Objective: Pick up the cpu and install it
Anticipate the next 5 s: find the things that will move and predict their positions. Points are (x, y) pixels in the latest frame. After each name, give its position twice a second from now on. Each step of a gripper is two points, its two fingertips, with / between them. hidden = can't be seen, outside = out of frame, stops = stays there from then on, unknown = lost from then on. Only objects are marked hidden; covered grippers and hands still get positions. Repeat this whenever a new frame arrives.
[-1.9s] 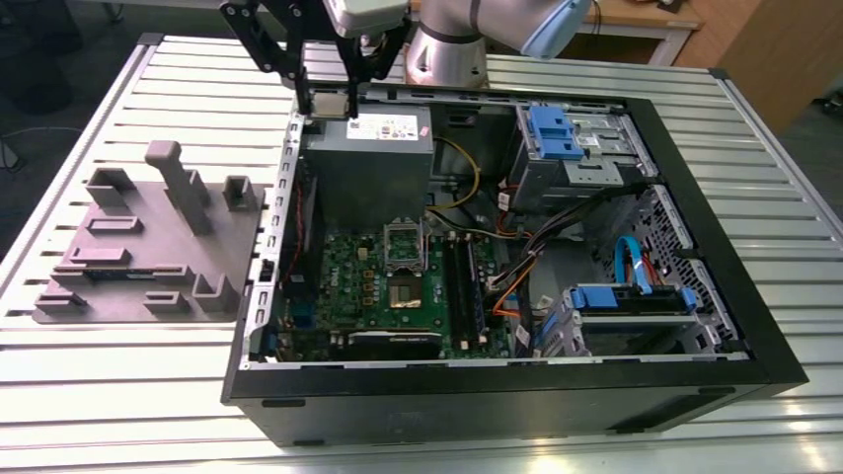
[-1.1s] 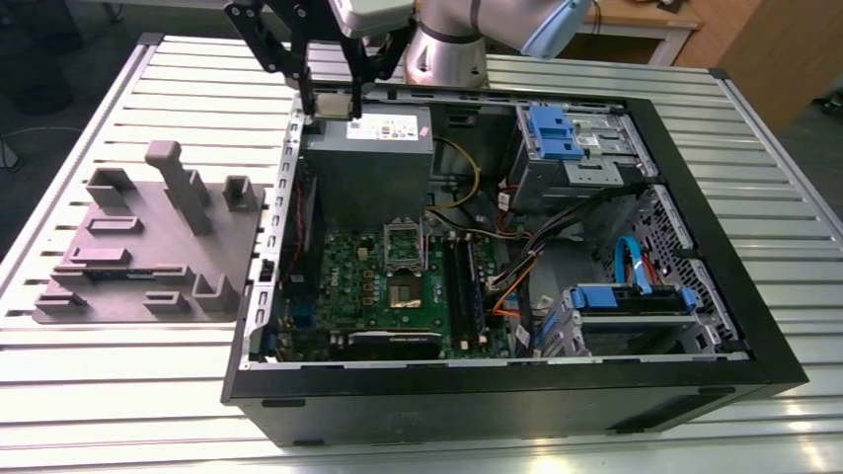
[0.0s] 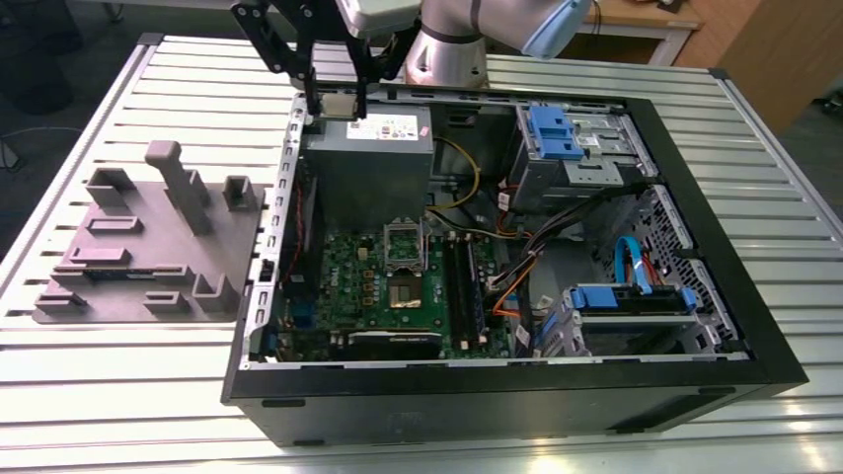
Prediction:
square silver CPU: (339, 105) (341, 105) (344, 105) (346, 105) (348, 106) (350, 106) (352, 107) (355, 107) (357, 107) stops
gripper: (362, 118)/(321, 117) (365, 118)/(324, 117) (367, 118)/(326, 117) (369, 118)/(328, 117) (371, 118)/(330, 117) (374, 118)/(333, 117) (376, 118)/(335, 117) (378, 118)/(337, 117) (380, 118)/(340, 117) stops

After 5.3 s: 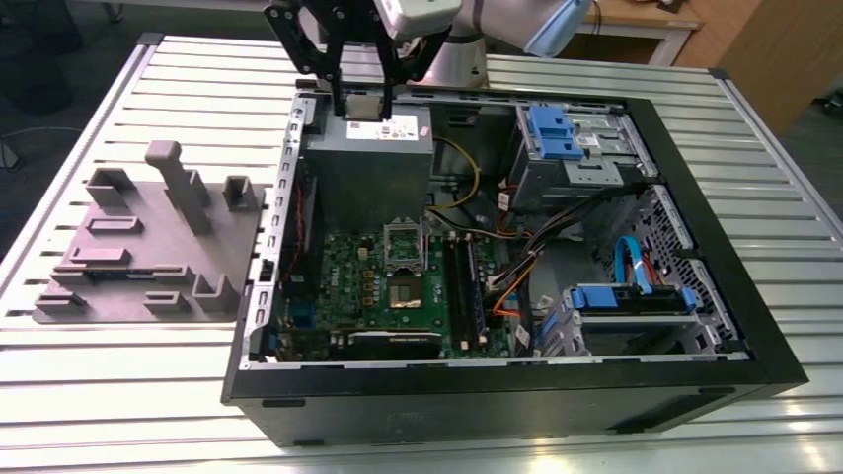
square silver CPU: (364, 107) (366, 107) (368, 108) (371, 108) (372, 108) (374, 108) (376, 108) (379, 108) stops
gripper: (386, 118)/(346, 117) (389, 118)/(348, 117) (391, 118)/(350, 117) (393, 118)/(352, 117) (395, 118)/(355, 117) (397, 118)/(357, 117) (400, 118)/(359, 117) (402, 118)/(362, 117) (404, 118)/(364, 117) stops

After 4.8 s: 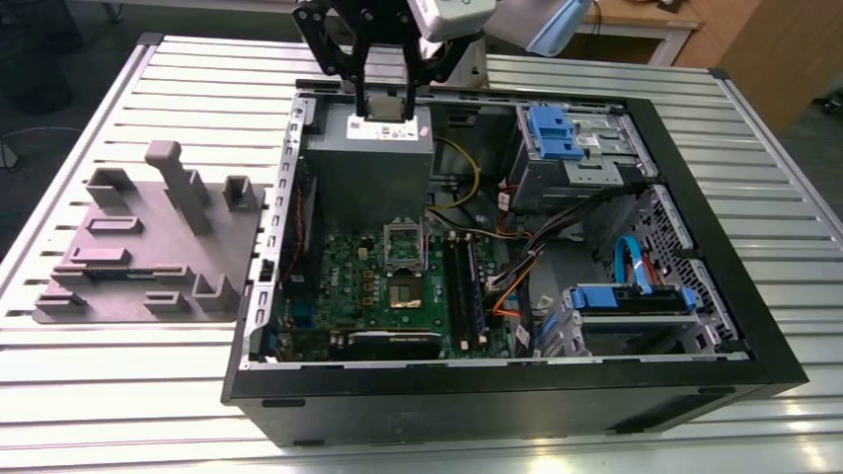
square silver CPU: (385, 108) (387, 108) (389, 108) (392, 108) (394, 108) (397, 108) (399, 109) (401, 109) stops
gripper: (408, 118)/(368, 117) (410, 119)/(370, 117) (412, 119)/(372, 117) (415, 119)/(374, 117) (417, 119)/(376, 117) (419, 119)/(379, 117) (421, 119)/(381, 117) (423, 119)/(383, 117) (426, 119)/(385, 117) stops

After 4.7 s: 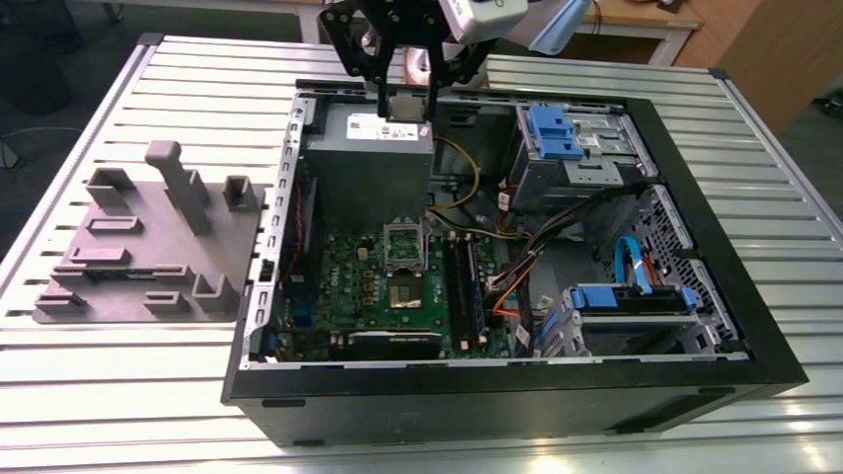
square silver CPU: (406, 109) (409, 109) (412, 109) (414, 109) (416, 109) (418, 109) (421, 109) (424, 109) stops
gripper: (429, 119)/(389, 117) (431, 119)/(391, 117) (433, 119)/(393, 117) (435, 119)/(395, 117) (438, 119)/(398, 118) (440, 119)/(400, 118) (442, 119)/(402, 118) (444, 119)/(404, 118) (446, 119)/(407, 118) stops

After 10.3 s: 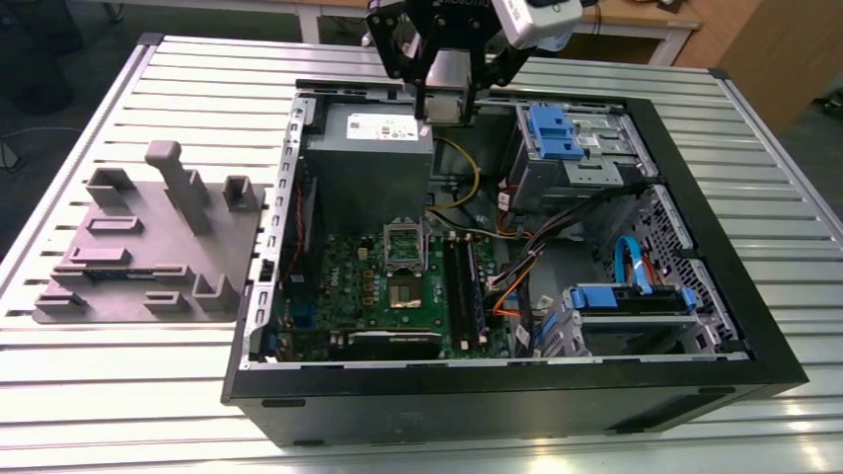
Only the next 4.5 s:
square silver CPU: (444, 111) (444, 114) (444, 117) (444, 121) (444, 123) (444, 125) (444, 128) (444, 132) (444, 137) (445, 139)
gripper: (463, 120)/(424, 119) (464, 123)/(424, 121) (465, 127)/(424, 126) (465, 131)/(425, 130) (465, 133)/(425, 132) (465, 134)/(425, 133) (465, 136)/(425, 135) (466, 142)/(425, 141) stops

